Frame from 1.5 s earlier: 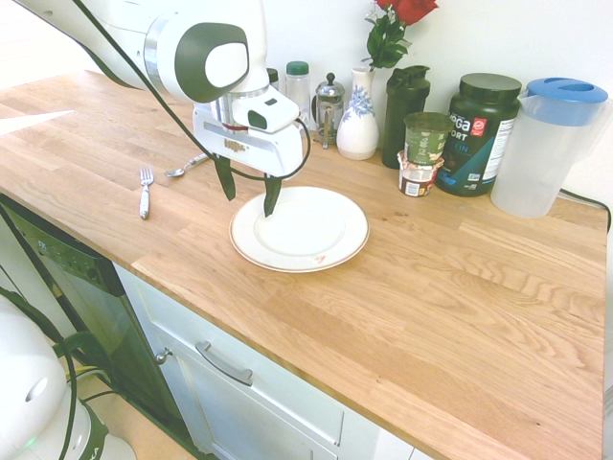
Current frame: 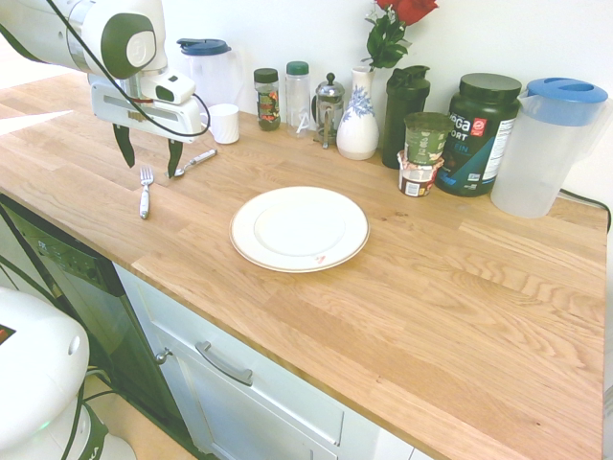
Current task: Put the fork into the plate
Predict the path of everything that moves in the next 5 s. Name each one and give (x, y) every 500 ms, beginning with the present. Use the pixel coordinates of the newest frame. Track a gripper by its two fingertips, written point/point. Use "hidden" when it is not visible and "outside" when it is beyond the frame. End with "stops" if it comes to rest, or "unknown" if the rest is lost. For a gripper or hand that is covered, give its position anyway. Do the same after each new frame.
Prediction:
fork with white handle: (146, 193) (146, 193) (146, 193) (145, 193) (145, 193) (147, 193) (150, 179) (182, 165) (231, 178) (268, 207) (278, 220)
gripper: (171, 173)/(134, 163) (156, 186)/(117, 178) (153, 196)/(113, 191) (160, 204)/(121, 200) (154, 204)/(130, 202) (150, 204)/(135, 203) (146, 187)/(144, 187) (175, 174)/(173, 174) (222, 184)/(221, 183) (270, 216)/(268, 216) (272, 232)/(270, 232)

